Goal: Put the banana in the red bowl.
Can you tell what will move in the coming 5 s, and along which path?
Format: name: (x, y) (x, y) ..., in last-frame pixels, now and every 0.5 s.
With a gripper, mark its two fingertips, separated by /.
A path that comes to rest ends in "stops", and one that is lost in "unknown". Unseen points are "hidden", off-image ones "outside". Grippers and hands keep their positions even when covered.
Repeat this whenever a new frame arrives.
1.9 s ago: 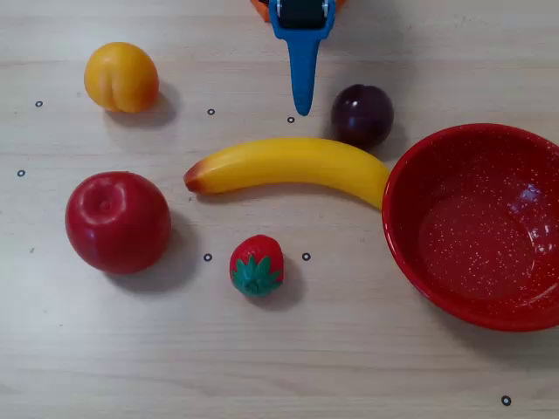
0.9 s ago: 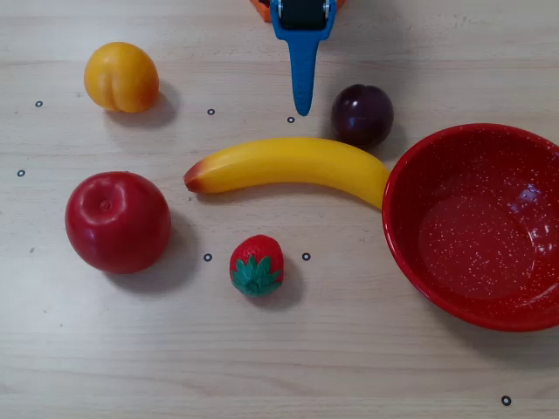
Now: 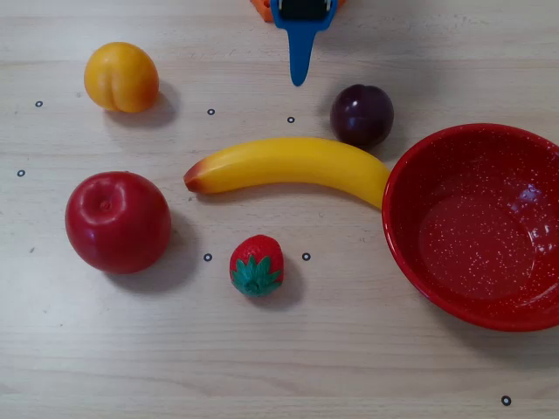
blue robot gripper: (298, 84)/(299, 79) (294, 86)/(295, 81) (303, 129)/(303, 89) (308, 162)/(306, 91) (313, 204)/(309, 108) (321, 235)/(316, 126) (326, 241)/(320, 132) (322, 240)/(321, 133) (318, 239)/(322, 133) (315, 229)/(324, 133) (314, 208)/(324, 132)

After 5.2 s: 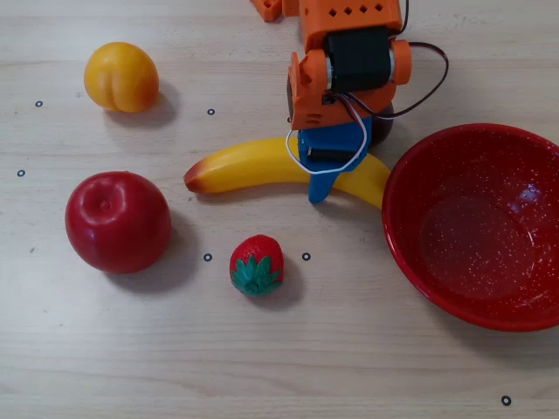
yellow banana: (295, 167) (297, 166) (288, 146) (276, 122) (306, 114) (336, 107) (401, 137) (465, 167) (494, 224) stops
dark purple plum: (362, 116) (362, 113) (362, 108) (363, 101) (363, 103) stops
blue robot gripper: (314, 202)/(324, 132) (314, 190)/(322, 135) (302, 170)/(309, 118) (287, 148)/(293, 96) (319, 145)/(317, 92) (351, 142)/(342, 87) (408, 165)/(388, 114) (465, 188)/(433, 140) (494, 180)/(466, 144) (419, 108)/(415, 102) (331, 102)/(330, 96)

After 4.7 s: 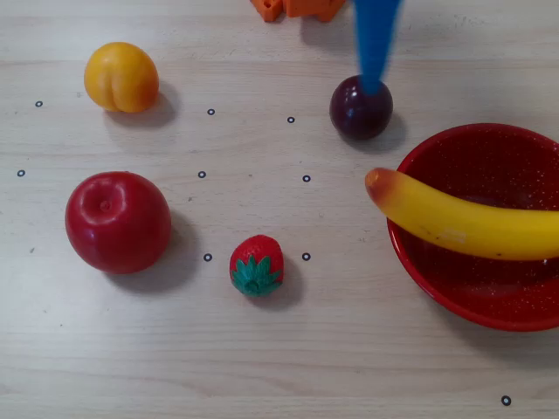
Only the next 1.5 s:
blue robot gripper: (370, 93)/(369, 88) (305, 107)/(305, 102) (288, 116)/(289, 109) (288, 117)/(289, 110)

